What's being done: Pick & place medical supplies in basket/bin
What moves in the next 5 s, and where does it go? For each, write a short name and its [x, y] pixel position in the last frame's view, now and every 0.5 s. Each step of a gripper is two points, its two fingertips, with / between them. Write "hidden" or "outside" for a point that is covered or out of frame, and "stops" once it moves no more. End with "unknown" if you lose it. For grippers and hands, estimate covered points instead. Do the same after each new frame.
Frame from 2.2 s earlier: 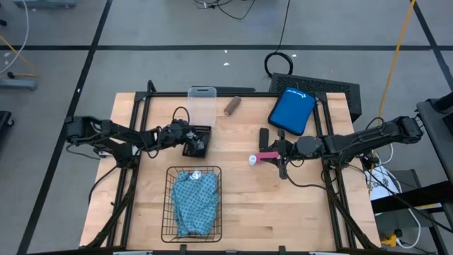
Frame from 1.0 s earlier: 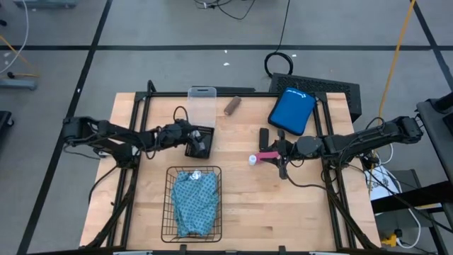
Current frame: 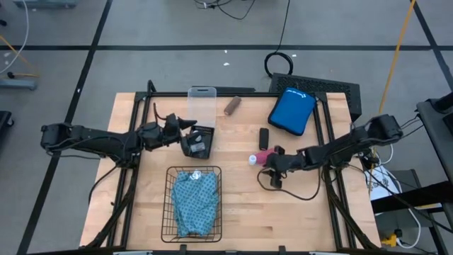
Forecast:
small white-capped bottle: [253, 160] [251, 158] [249, 158] [249, 158] [249, 160] [248, 160] [246, 159] [245, 159] [244, 160] [242, 161] [237, 163]
pink bandage roll: [265, 156] [262, 152] [259, 148] [256, 147] stops
robot's left gripper: [198, 122]/[203, 131] [198, 122]/[203, 132] [198, 122]/[203, 132] [198, 122]/[203, 132] [198, 122]/[203, 132] [200, 124]/[204, 134] [215, 135]/[218, 148] [235, 147]/[235, 160] [245, 151]/[244, 164] [240, 153]/[241, 166] [241, 154]/[240, 167]
robot's right gripper: [261, 172]/[262, 167] [257, 164]/[259, 159] [255, 164]/[258, 153] [247, 163]/[250, 153] [247, 163]/[249, 155] [246, 162]/[248, 156] [243, 163]/[244, 156] [238, 162]/[239, 155] [236, 164]/[237, 157] stops

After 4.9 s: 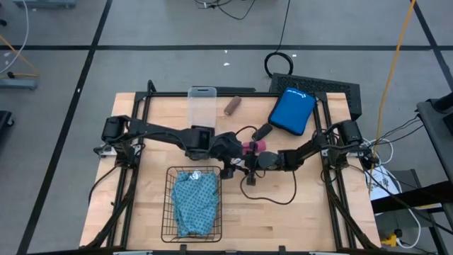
small white-capped bottle: [237, 163] [237, 163] [237, 164] [237, 164] [237, 164] [238, 164] [238, 164] [238, 164] [233, 159] [222, 147] [211, 136]
robot's left gripper: [241, 153]/[241, 166] [240, 159]/[239, 171] [239, 156]/[238, 168] [239, 159]/[239, 166] [240, 157]/[239, 167] [240, 159]/[239, 167] [240, 158]/[240, 166] [240, 158]/[240, 166] [240, 157]/[240, 163] [232, 148]/[232, 154] [214, 131]/[215, 137]

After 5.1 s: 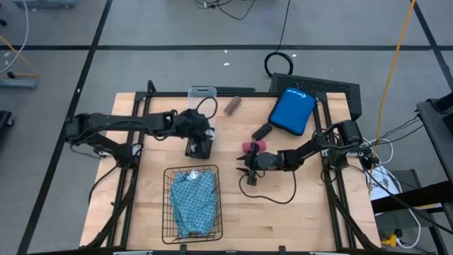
robot's left gripper: [211, 130]/[212, 136] [205, 129]/[207, 135] [205, 132]/[207, 137] [204, 132]/[207, 136] [204, 132]/[207, 137] [204, 132]/[208, 137] [204, 130]/[209, 136] [207, 118]/[211, 126] [194, 117]/[198, 125] stops
robot's right gripper: [235, 167]/[236, 159] [235, 167]/[236, 159] [235, 167]/[236, 159] [235, 167]/[236, 159] [235, 167]/[236, 159] [235, 167]/[236, 159] [235, 167]/[236, 159] [241, 161]/[242, 153] [257, 149]/[259, 141] [254, 151]/[257, 141] [250, 152]/[252, 146]

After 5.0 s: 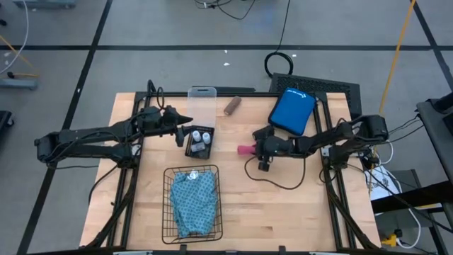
pink bandage roll: [249, 150] [237, 142] [237, 143] [237, 145] [237, 146] [230, 140] [222, 129] [212, 113] [197, 97] [194, 101] [194, 108]
robot's left gripper: [194, 119]/[197, 126] [199, 118]/[201, 127] [217, 135]/[217, 147] [237, 140]/[237, 150] [240, 141]/[240, 150] [233, 135]/[234, 139] [226, 127]/[226, 131] [216, 110]/[217, 114] [200, 93]/[202, 96] [191, 98]/[194, 100] [191, 100]/[196, 103]
robot's right gripper: [250, 152]/[252, 146] [238, 144]/[238, 140] [237, 146]/[238, 142] [237, 148]/[238, 144] [237, 151]/[237, 146] stops

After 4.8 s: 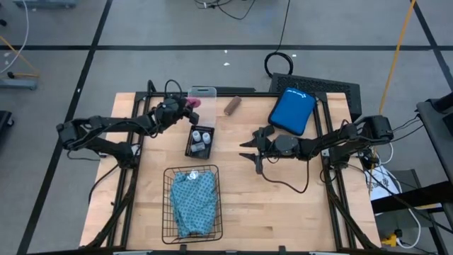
pink bandage roll: [192, 103] [197, 114] stops
black bandage roll: [263, 132] [263, 132] [263, 132] [264, 133] [264, 133] [263, 146] [270, 148] [261, 145] [245, 140] [241, 141] [241, 143]
robot's left gripper: [191, 100]/[195, 102] [189, 100]/[197, 105] [188, 98]/[197, 103] [190, 98]/[196, 106] [194, 105]/[200, 112] [195, 107]/[202, 114] [195, 107]/[202, 114] [195, 107]/[202, 114] [204, 114]/[208, 123] [221, 131]/[223, 143] [240, 133]/[241, 147]
robot's right gripper: [238, 153]/[239, 146] [238, 153]/[239, 146] [240, 149]/[242, 142] [255, 136]/[258, 129] [260, 135]/[263, 125] [263, 151]/[263, 143] [275, 157]/[276, 148] [266, 150]/[268, 144] [239, 142]/[240, 136] [238, 146]/[239, 140] [238, 147]/[238, 141]

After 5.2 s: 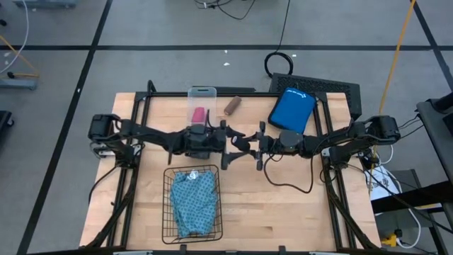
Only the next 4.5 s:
black bandage roll: [241, 143] [241, 143] [241, 143] [232, 137] [205, 106] [201, 106] [197, 106] [195, 106] [198, 109] [199, 110]
robot's left gripper: [246, 135]/[247, 152] [245, 130]/[248, 147] [245, 134]/[247, 144] [239, 130]/[240, 133] [210, 98]/[213, 102] [194, 94]/[197, 96] [196, 103]/[199, 105] [195, 103]/[200, 106] [195, 99]/[204, 105] [198, 95]/[207, 101]

